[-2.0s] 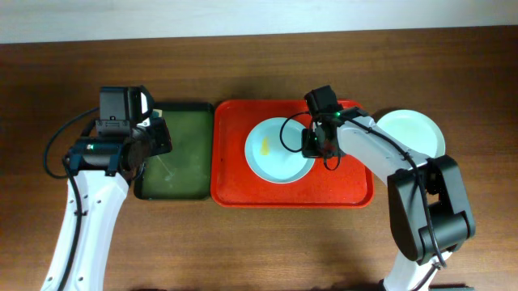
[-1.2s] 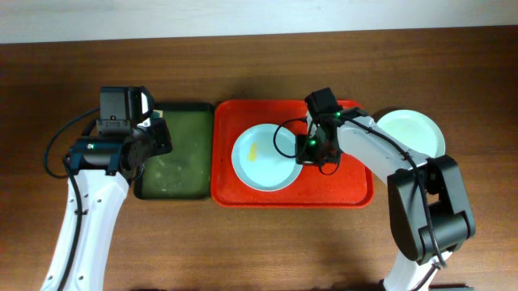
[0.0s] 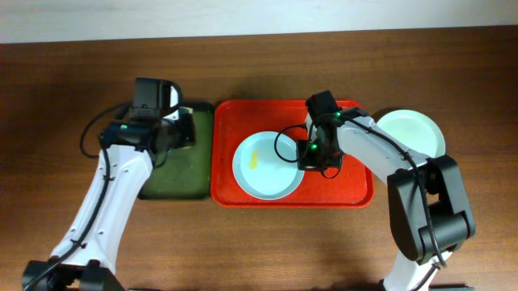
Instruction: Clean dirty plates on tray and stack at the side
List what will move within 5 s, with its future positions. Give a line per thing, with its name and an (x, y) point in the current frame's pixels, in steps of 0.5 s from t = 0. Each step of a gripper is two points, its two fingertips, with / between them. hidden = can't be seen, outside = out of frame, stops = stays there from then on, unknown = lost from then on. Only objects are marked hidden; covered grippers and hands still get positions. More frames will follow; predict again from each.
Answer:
light blue plate: (268, 165) (263, 166) (255, 170) stops
green and yellow sponge: (185, 127) (236, 151) (235, 154) (235, 159) (229, 153) (229, 158) (236, 167) (239, 159) (252, 170) (258, 175) (220, 168)
robot's left gripper: (182, 130)/(182, 130) (236, 152)/(236, 152) (236, 154)/(236, 154) (241, 161)/(241, 161) (238, 149)/(238, 149) (229, 160)/(229, 160) (240, 172)/(240, 172) (251, 162)/(251, 162) (245, 167)/(245, 167) (243, 161)/(243, 161) (182, 157)/(182, 157)
robot's right gripper: (304, 168)/(305, 168) (299, 167)/(300, 167) (291, 170)/(291, 170) (292, 170)/(292, 170) stops

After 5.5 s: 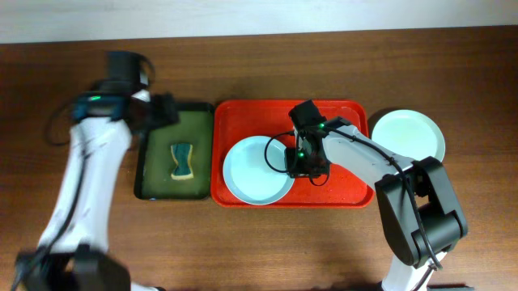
light blue plate: (259, 171) (259, 171) (265, 159) (207, 118) (172, 98) (163, 67) (168, 63) (185, 79) (217, 89) (307, 107) (431, 133)
robot's left gripper: (141, 133)/(180, 124) (100, 121)/(142, 103) stops
robot's right gripper: (290, 174)/(299, 174) (294, 175)/(294, 175) (300, 160)/(300, 160) (247, 120)/(247, 120) (205, 95)/(205, 95) (200, 74)/(200, 74) (197, 61)/(197, 61) (197, 65)/(197, 65) (234, 105)/(234, 105) (390, 107)/(390, 107) (470, 148)/(470, 148)

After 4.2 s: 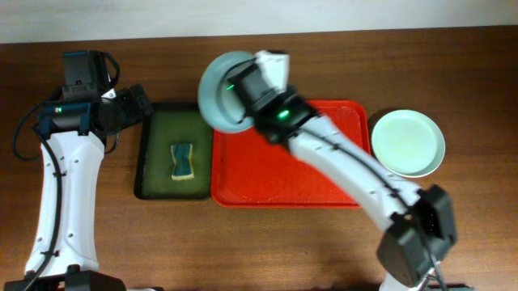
light blue plate: (233, 91) (357, 118) (422, 137) (408, 142) stops
robot's right gripper: (267, 91)/(268, 91) (448, 135)/(449, 136) (458, 156)/(458, 156) (417, 142)/(450, 165) (322, 148)/(357, 144) (313, 152)/(348, 145) (313, 152)/(348, 146) (365, 145)/(419, 130) (403, 210)/(462, 206) (371, 166)/(420, 156) (355, 178)/(396, 171)

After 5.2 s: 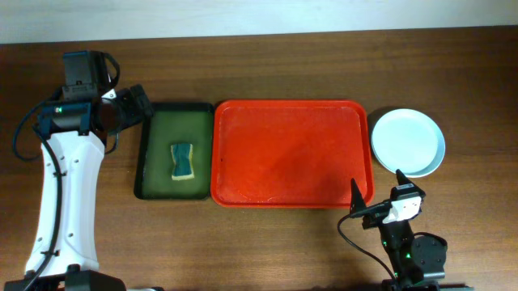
robot's left gripper: (101, 123)/(143, 104) (101, 123)/(143, 104) (101, 123)/(143, 104) (101, 123)/(143, 104) (73, 118)/(122, 96) (35, 145)/(94, 120) (44, 214)/(104, 188) (58, 203)/(110, 178) (74, 179)/(119, 162) (91, 183)/(134, 170) (110, 194)/(149, 178)

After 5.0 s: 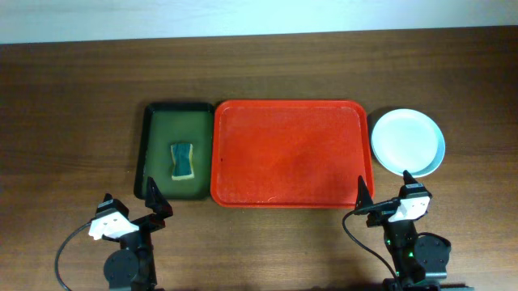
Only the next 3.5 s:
robot's left gripper: (110, 194)/(149, 178) (110, 194)/(149, 178) (112, 192)/(153, 179) (120, 183)/(167, 180) (124, 185)/(169, 183) stops

